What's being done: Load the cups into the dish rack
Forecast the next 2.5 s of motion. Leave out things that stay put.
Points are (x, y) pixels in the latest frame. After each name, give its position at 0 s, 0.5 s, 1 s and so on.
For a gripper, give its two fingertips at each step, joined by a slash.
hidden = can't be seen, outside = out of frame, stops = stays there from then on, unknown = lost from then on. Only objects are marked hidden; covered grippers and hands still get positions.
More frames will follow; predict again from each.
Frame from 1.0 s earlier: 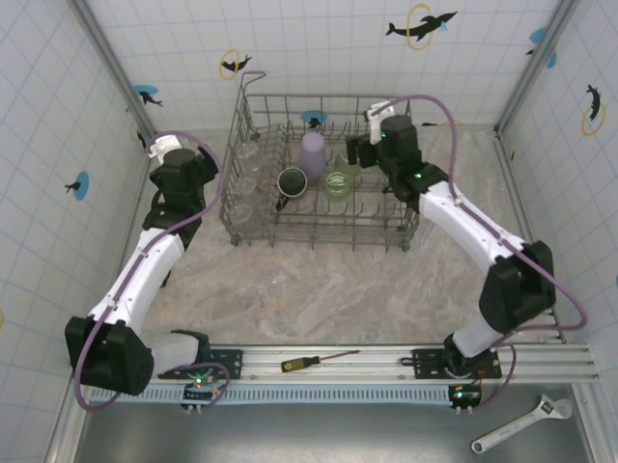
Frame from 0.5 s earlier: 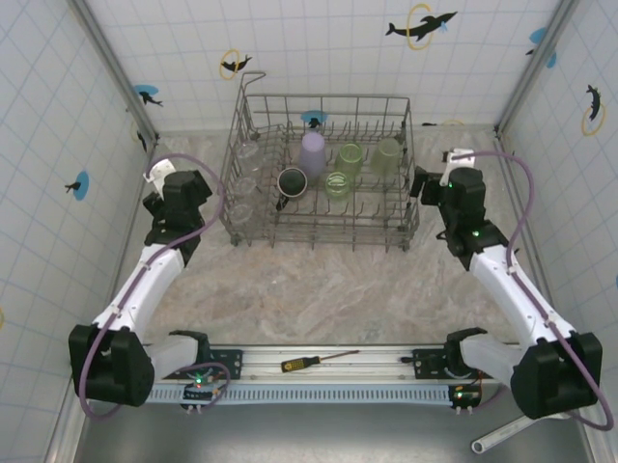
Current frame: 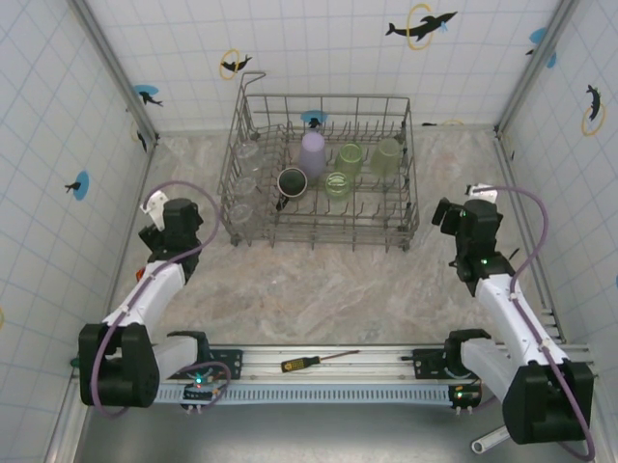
robot's left gripper: (148, 227)/(179, 207) (166, 262)/(195, 244) (178, 244)/(211, 235) stops
robot's right gripper: (444, 199)/(482, 209) (443, 228)/(478, 239) (452, 230)/(486, 244) (446, 226)/(480, 237) (440, 230)/(474, 238) (439, 233)/(473, 241)

